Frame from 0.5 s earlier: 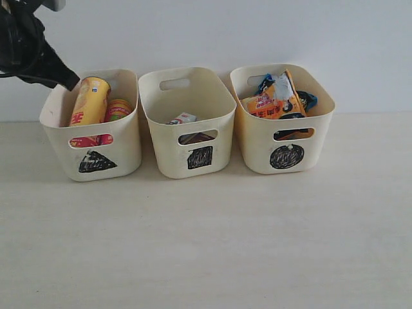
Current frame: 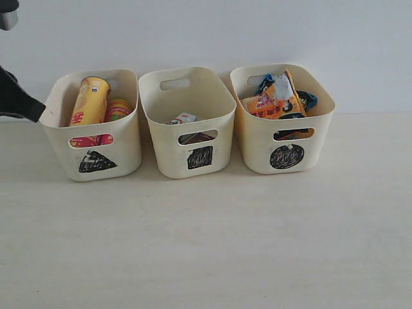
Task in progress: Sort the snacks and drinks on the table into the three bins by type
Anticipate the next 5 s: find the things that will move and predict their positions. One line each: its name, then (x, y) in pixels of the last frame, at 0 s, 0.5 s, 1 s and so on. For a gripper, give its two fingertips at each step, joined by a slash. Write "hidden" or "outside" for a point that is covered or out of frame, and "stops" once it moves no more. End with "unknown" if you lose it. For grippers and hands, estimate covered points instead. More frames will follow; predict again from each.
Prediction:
robot's left gripper: (16, 108)/(19, 110) outside outside outside outside outside outside stops

